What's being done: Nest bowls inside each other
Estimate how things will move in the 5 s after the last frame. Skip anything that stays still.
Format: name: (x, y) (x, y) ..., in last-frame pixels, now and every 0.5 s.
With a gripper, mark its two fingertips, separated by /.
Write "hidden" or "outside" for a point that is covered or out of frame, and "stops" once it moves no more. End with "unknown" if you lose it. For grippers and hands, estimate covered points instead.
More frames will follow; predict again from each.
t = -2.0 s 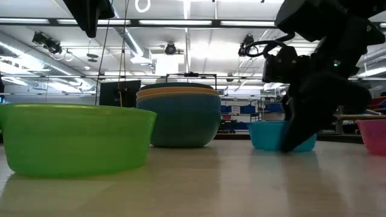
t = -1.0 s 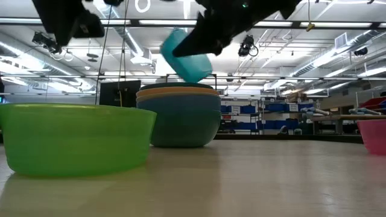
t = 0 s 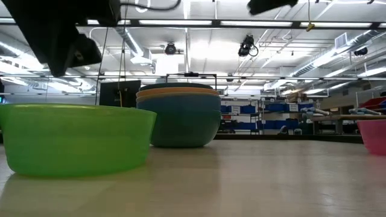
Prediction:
translucent green bowl: (77, 140) (73, 140) (70, 141) (86, 114) (162, 15) (175, 72) (177, 80) (179, 86) hidden hidden hidden
robot's left gripper: (62, 77)/(50, 65) (104, 93)/(102, 83) (118, 120)/(126, 111) (93, 151)/(99, 146) (159, 38)/(159, 37) (167, 81)/(167, 81) (162, 85)/(168, 82) (163, 78)/(169, 73) (151, 81)/(156, 77) (148, 31)/(150, 23) (132, 17)/(134, 8)
robot's right gripper: (248, 8)/(249, 14) (263, 4)/(263, 11) (271, 16)/(268, 20) (279, 9)/(274, 14) (272, 23)/(270, 26) (269, 30)/(268, 32) (276, 35)/(275, 38) (305, 52)/(305, 54) (316, 61)/(319, 64) (359, 86)/(363, 96) (378, 98)/(381, 102)

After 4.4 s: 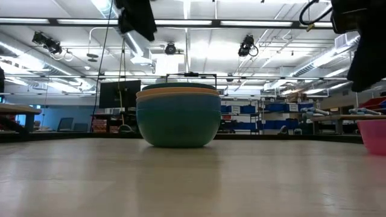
translucent pink bowl: (384, 137) (384, 137) (384, 137) (367, 120) (294, 91) (206, 67) (194, 77) (182, 86) (177, 90) stops
robot's left gripper: (153, 40)/(155, 33) (132, 17)/(134, 9) (132, 17)/(134, 9) (119, 27)/(121, 21) (102, 29)/(104, 25) (97, 40)/(101, 35) (102, 39)/(105, 34) (103, 39)/(106, 34) (103, 39)/(107, 34) (116, 29)/(119, 23) outside
robot's right gripper: (351, 80)/(355, 89) (377, 100)/(381, 105) outside outside (257, 77)/(257, 77) (193, 51)/(193, 51) (182, 62)/(182, 62) (182, 60)/(184, 64) (192, 69)/(194, 71) (199, 23)/(199, 26) outside

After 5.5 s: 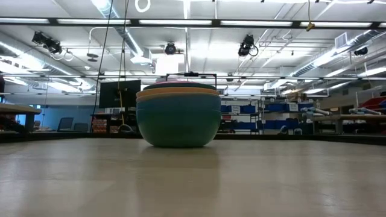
robot's left gripper: outside outside (110, 5)/outside outside (94, 14)/(89, 4) (100, 43)/(95, 37) (107, 62)/(106, 59) (107, 60)/(105, 55) (107, 51)/(105, 45) (107, 52)/(106, 46) (107, 54)/(106, 49)
robot's right gripper: outside outside outside outside outside (311, 29)/(300, 36) (295, 52)/(289, 57) (312, 34)/(301, 41) outside outside outside

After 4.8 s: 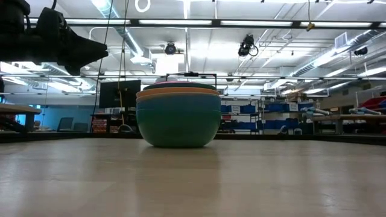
robot's left gripper: (107, 53)/(106, 47) (107, 55)/(106, 49) (107, 55)/(106, 49) (107, 55)/(106, 49) (107, 55)/(106, 50) (107, 56)/(106, 50) (107, 56)/(106, 50) (107, 56)/(107, 50) (107, 48)/(106, 41) (101, 23)/(99, 14) (100, 20)/(98, 10)

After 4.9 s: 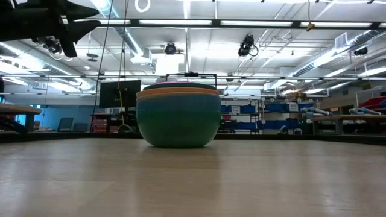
robot's right gripper: outside outside outside outside outside (318, 18)/(320, 23) (330, 23)/(333, 27) outside/(326, 2) outside outside outside

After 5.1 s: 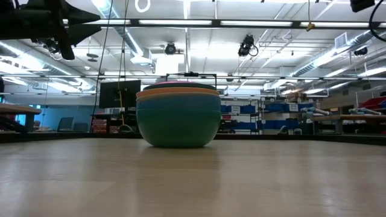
robot's left gripper: (100, 26)/(100, 17) (101, 27)/(100, 17) (101, 29)/(100, 19) (102, 36)/(103, 28) (102, 41)/(103, 35) (103, 54)/(104, 50) (103, 49)/(101, 43) (108, 66)/(108, 62) (107, 69)/(108, 65) stops
robot's right gripper: outside outside outside outside outside (316, 39)/(309, 46) (302, 67)/(300, 71) (298, 83)/(297, 86) (317, 78)/(309, 85) (352, 66)/(337, 76) outside

